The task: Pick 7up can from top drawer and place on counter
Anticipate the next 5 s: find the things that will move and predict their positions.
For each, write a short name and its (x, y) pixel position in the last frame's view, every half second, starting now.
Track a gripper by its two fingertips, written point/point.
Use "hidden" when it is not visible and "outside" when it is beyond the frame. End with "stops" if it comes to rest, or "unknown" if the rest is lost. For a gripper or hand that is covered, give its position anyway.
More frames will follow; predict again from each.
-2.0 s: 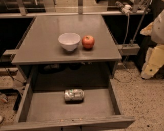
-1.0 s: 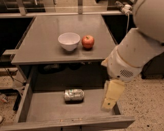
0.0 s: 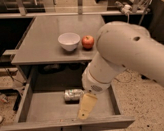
silver 7up can: (74, 95) (74, 95) (74, 95) (74, 95) (74, 95) (74, 95) (74, 95) (73, 95) (73, 94) (71, 90) (70, 84)
robot gripper with yellow fingers: (81, 119)/(83, 76) (64, 114)/(68, 77) (62, 113)/(68, 79) (64, 111)/(70, 80) (66, 108)/(71, 82) (69, 108)/(73, 84) (70, 107)/(74, 87) (71, 103)/(74, 91) (71, 101)/(74, 90) (69, 97)/(72, 86) (68, 92)/(71, 80)

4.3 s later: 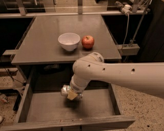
silver 7up can: (71, 92) (70, 86) (67, 79) (63, 70) (57, 60) (50, 56) (42, 53) (34, 50) (34, 48) (38, 46) (42, 45)
robot gripper with yellow fingers: (70, 99)/(73, 88) (68, 94)/(71, 82) (65, 87)/(69, 75) (61, 78)/(65, 66) (55, 69)/(59, 56) (48, 64)/(51, 52) (40, 61)/(43, 49) (32, 57)/(36, 46) (32, 54)/(36, 44) (35, 52)/(40, 43) (39, 50)/(43, 42)

